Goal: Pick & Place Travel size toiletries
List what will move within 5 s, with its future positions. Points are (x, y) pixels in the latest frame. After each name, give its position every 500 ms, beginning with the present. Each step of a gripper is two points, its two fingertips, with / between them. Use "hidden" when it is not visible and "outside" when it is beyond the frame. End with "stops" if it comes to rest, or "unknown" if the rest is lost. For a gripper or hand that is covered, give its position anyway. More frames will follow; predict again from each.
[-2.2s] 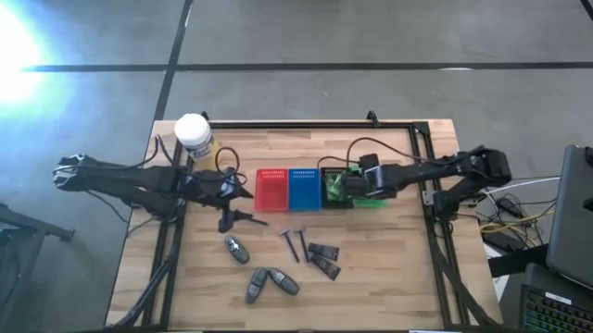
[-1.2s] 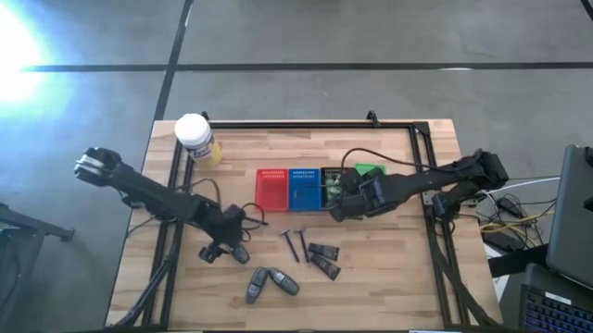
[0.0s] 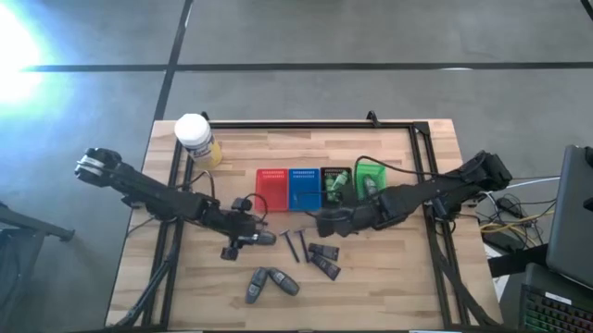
grey roll-on bottle: (259, 238) (267, 232) (275, 226) (279, 226) (282, 227) hidden hidden (374, 187) stops
robot's left gripper: (258, 232)/(255, 243) (271, 223)/(270, 235) (278, 220)/(277, 232) (284, 220)/(282, 232) (284, 215)/(283, 233) (271, 202)/(274, 226) (268, 201)/(271, 224) (265, 201)/(269, 225) (265, 201)/(269, 225) (250, 229)/(251, 251) (251, 263)/(263, 280)
robot's right gripper: (320, 218)/(333, 214) (287, 228)/(297, 227) (279, 225)/(292, 223) (280, 226)/(290, 225) (285, 228)/(292, 226) (352, 203)/(363, 203) (364, 191)/(375, 190) (362, 189)/(372, 191) (355, 180)/(369, 181) (357, 176)/(377, 172) (367, 206)/(384, 198)

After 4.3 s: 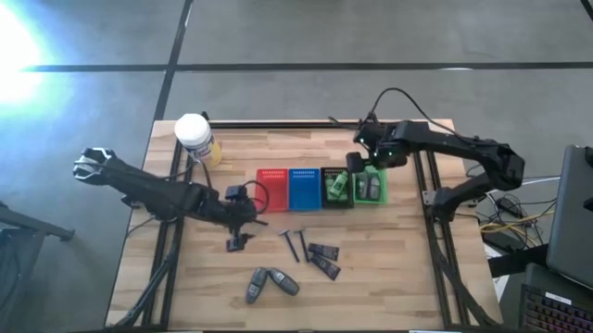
grey roll-on bottle: (256, 285) (256, 285) (256, 285) (259, 283) (267, 279) (270, 275) (276, 269) (283, 263) (290, 257) (296, 253) (297, 252)
robot's left gripper: (256, 214)/(256, 237) (247, 248)/(256, 266) (247, 278)/(259, 297) (248, 285)/(263, 301) (257, 281)/(264, 292) (261, 275)/(267, 285) (264, 272)/(271, 281) (273, 261)/(279, 272) (288, 251)/(293, 263) (295, 247)/(299, 259) (295, 245)/(299, 257)
robot's right gripper: (357, 171)/(374, 168) (363, 196)/(381, 188) (369, 210)/(385, 201) (366, 209)/(384, 199) (357, 216)/(370, 208) (338, 245)/(346, 239) (318, 261)/(326, 255) (299, 263)/(306, 254) (299, 262)/(306, 252) (296, 255)/(303, 247) (298, 255)/(303, 248)

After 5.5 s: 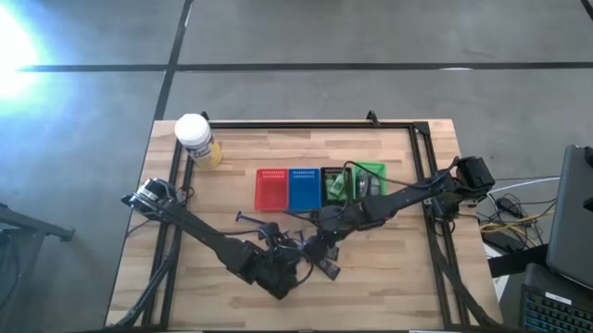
grey roll-on bottle: (297, 252) hidden (375, 191) hidden hidden hidden hidden (379, 181) stops
grey roll-on bottle: hidden (284, 280) (284, 280) (284, 280) (284, 280) (285, 280) (285, 279) (285, 278) (286, 276) (297, 259) (318, 240)
robot's left gripper: (294, 240)/(301, 257) (283, 246)/(292, 266) (280, 246)/(287, 266) (275, 249)/(282, 267) (270, 254)/(276, 272) (276, 264)/(282, 283) (279, 279)/(292, 296) (279, 281)/(290, 299) (280, 277)/(285, 289) (295, 255)/(298, 269) (314, 230)/(316, 245)
robot's right gripper: (302, 255)/(306, 250) (338, 223)/(346, 218) (379, 191)/(388, 189) (377, 181)/(387, 179) (374, 178)/(386, 175) (367, 182)/(384, 177) (372, 200)/(391, 194) (370, 208)/(388, 201) (350, 230)/(365, 224) (337, 239)/(345, 236) (332, 238)/(339, 235)

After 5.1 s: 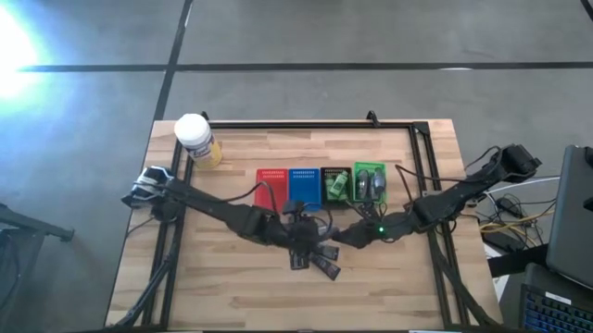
grey roll-on bottle: (322, 237) (325, 232) (325, 230) (327, 230) (327, 230) (327, 229) stops
robot's left gripper: (316, 228)/(318, 242) (321, 224)/(321, 238) (321, 222)/(321, 236) (325, 222)/(324, 236) (325, 219)/(324, 233) (325, 215)/(324, 234) (324, 215)/(323, 233) (325, 214)/(325, 228) (322, 216)/(322, 233) (323, 213)/(324, 233) (326, 224)/(326, 243)
robot's right gripper: (331, 238)/(339, 235) (325, 230)/(332, 228) (325, 228)/(330, 227) (325, 230)/(329, 229) (326, 231)/(330, 231) (327, 230)/(330, 230) (327, 230)/(330, 230) (327, 231)/(330, 231) (327, 228)/(330, 228) (332, 223)/(332, 223) (345, 237)/(350, 235)

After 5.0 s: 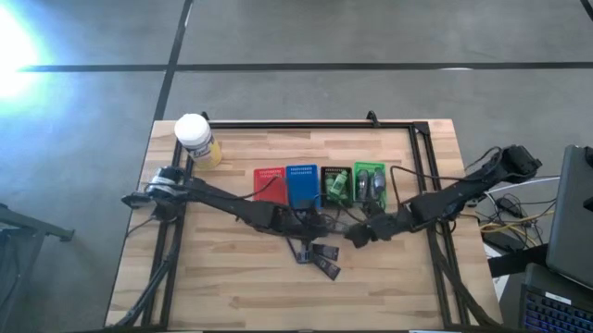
grey roll-on bottle: (326, 226) (333, 217) (336, 220) (337, 222) (337, 225) (338, 227) (341, 227) (343, 229) stops
robot's left gripper: (325, 224)/(325, 243) (331, 215)/(329, 233) (332, 221)/(330, 238) (337, 216)/(337, 234) (337, 220)/(337, 233) (335, 221)/(334, 234) (337, 217)/(336, 231) (338, 219)/(337, 234) (344, 224)/(342, 239) stops
robot's right gripper: (344, 236)/(349, 234) (352, 246)/(363, 241) (352, 245)/(364, 240) (352, 245)/(364, 241) (351, 244)/(362, 240) (356, 245)/(365, 240) (349, 242)/(353, 237) (351, 241)/(355, 235) (345, 240)/(348, 233) (345, 237)/(347, 233) (345, 234)/(346, 232)

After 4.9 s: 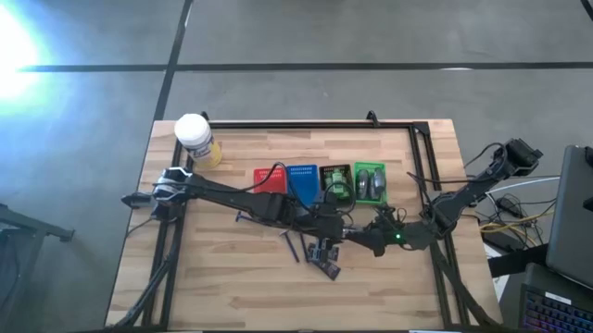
grey roll-on bottle: (345, 233) (344, 234) (343, 235) (342, 236) (341, 236) (343, 235) (357, 222) (379, 189) (369, 183) stops
robot's left gripper: (344, 227)/(342, 242) (344, 227)/(342, 242) (343, 229)/(341, 244) (343, 228)/(342, 243) (343, 227)/(342, 242) (343, 224)/(341, 246) (311, 211)/(311, 232) (292, 207)/(293, 227) (277, 188)/(281, 207) (279, 190)/(282, 209) (295, 221)/(290, 241)
robot's right gripper: (345, 234)/(346, 232) (345, 233)/(346, 230) (343, 231)/(346, 228) (344, 237)/(347, 233) (344, 237)/(347, 234) (346, 236)/(347, 234) (358, 224)/(361, 223) (384, 186)/(389, 186) (371, 176)/(377, 176) (364, 181)/(376, 179) (358, 202)/(374, 194)

